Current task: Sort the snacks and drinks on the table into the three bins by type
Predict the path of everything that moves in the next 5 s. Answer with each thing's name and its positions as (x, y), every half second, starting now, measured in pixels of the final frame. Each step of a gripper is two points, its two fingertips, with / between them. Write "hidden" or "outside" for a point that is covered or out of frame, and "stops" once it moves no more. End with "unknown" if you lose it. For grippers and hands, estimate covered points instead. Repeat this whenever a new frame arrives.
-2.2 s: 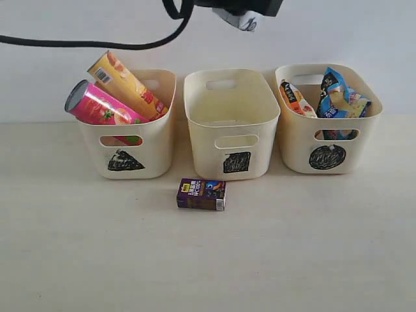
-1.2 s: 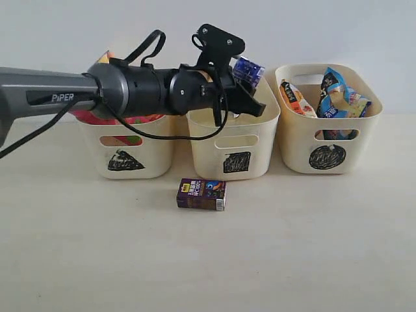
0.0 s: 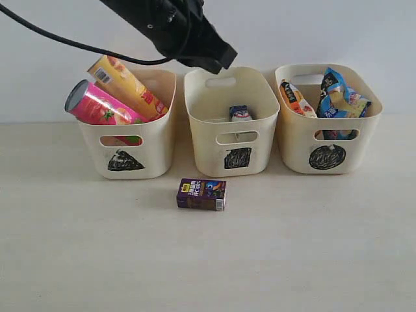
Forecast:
purple juice box: (202, 194) (202, 194) (202, 194) (202, 194) (202, 194) (202, 194) (206, 193) (224, 151) (254, 48) (217, 32) (220, 74)
robot's left gripper: (218, 67)/(220, 69) (183, 129)/(184, 131) (188, 182)/(183, 225) (197, 178)/(194, 226) (193, 168)/(199, 211) (191, 175)/(199, 215) (195, 192)/(200, 213) (211, 165)/(220, 185) (238, 49)/(262, 57) (206, 41)/(232, 40) (213, 67)/(236, 67)

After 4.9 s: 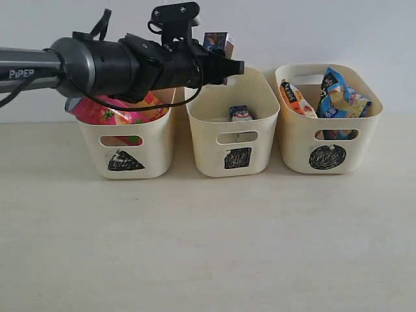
purple juice box: (217, 58) (231, 135) stops
robot's left gripper: (209, 64)/(233, 65) (210, 78)/(249, 80) (253, 49)/(255, 49) outside outside outside outside outside outside outside outside

